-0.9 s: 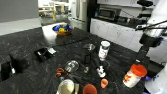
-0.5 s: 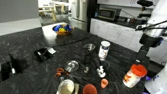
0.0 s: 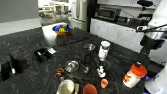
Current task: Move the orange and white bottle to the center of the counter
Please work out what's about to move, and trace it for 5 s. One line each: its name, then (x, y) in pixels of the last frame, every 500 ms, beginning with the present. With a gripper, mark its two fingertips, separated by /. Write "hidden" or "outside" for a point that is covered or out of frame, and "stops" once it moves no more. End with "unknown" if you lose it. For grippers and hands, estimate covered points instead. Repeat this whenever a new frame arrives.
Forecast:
white bottle with orange lid: (135, 76) (135, 76) (135, 76) (134, 76) (131, 73) (124, 64) (117, 53) (105, 47) (89, 43) (77, 40) (74, 42)
gripper: (139, 59)/(136, 66) (141, 63)/(140, 73) (138, 65)/(138, 75) (136, 67)/(136, 75) (133, 65)/(134, 73) (127, 56)/(126, 63) (119, 45)/(118, 51) (108, 38)/(106, 44) (93, 31)/(89, 38) (78, 32)/(74, 38) (77, 37)/(72, 42)

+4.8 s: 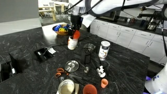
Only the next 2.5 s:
white bottle with orange lid: (74, 40) (74, 46) (75, 50) (76, 51) stops
gripper: (76, 33)/(72, 38) (77, 41)/(72, 46) (77, 44)/(73, 49) (78, 44)/(73, 50) (78, 44)/(73, 50) (76, 40)/(71, 46)

